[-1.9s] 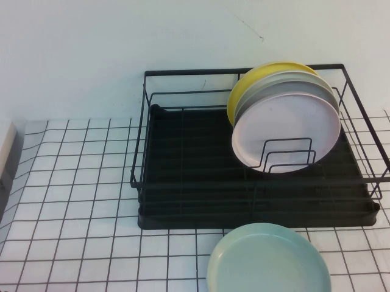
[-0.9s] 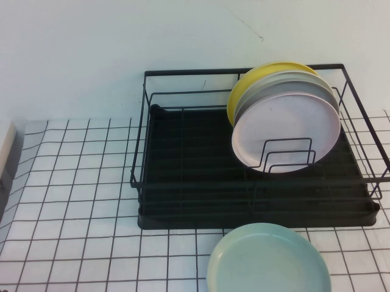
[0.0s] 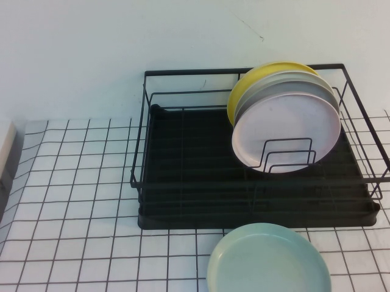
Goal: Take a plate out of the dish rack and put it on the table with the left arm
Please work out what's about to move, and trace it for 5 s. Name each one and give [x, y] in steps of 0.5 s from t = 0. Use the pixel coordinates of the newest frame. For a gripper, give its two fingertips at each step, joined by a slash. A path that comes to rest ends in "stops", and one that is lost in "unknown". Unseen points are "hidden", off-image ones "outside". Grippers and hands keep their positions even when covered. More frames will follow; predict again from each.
pale pink plate: [286, 133] [286, 133] [288, 133] [291, 132] [294, 132] [294, 132] [294, 133] [291, 131] [265, 72] [250, 58] [259, 134]
robot's left gripper: outside outside [97, 112]/[97, 112] [228, 108]/[229, 109] [256, 106]/[269, 123] [260, 103]/[272, 119] [264, 104]/[270, 114] [261, 108]/[262, 110] [243, 36]/[243, 36] outside [287, 38]/[288, 38]

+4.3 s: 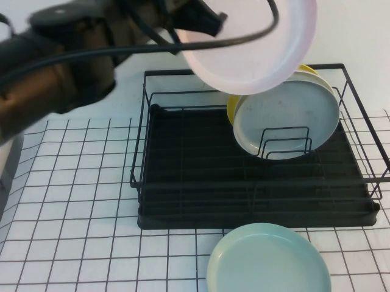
pale pink plate: [247, 27] [256, 104] [265, 180] [268, 232] [264, 246] [260, 260] [259, 273] [263, 280] [269, 274] [272, 277] [272, 280]
black wire dish rack: [257, 150] [257, 150] [257, 150] [257, 150] [257, 150] [257, 150] [257, 150] [257, 150] [257, 150] [257, 149] [260, 141]
gray plate: [286, 120] [286, 120] [286, 120] [286, 120] [286, 120] [286, 120] [286, 120] [286, 120] [286, 120] [286, 119] [290, 108]
pale green plate: [285, 111] [285, 111] [285, 111] [285, 111] [285, 111] [285, 111] [285, 111] [285, 111] [285, 111] [284, 110] [286, 102]
yellow plate: [275, 101] [275, 101] [275, 101] [275, 101] [275, 101] [275, 101] [275, 101] [275, 101] [275, 101] [275, 100] [277, 93]
robot's left gripper: outside outside [250, 130]/[250, 130] [212, 187]/[213, 187] [216, 216]/[216, 217] [222, 229]/[222, 230] [228, 231]/[228, 231] [232, 234]/[232, 234] [240, 227]/[240, 227] [242, 214]/[261, 229] [246, 164]/[246, 164]

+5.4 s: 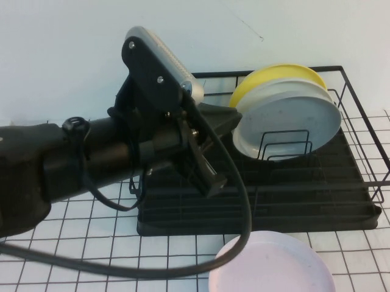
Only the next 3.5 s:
robot's left gripper: [243, 121]/[243, 122] [232, 95]/[232, 95] [71, 85]/[71, 85] outside outside outside [10, 283]/[10, 283] outside

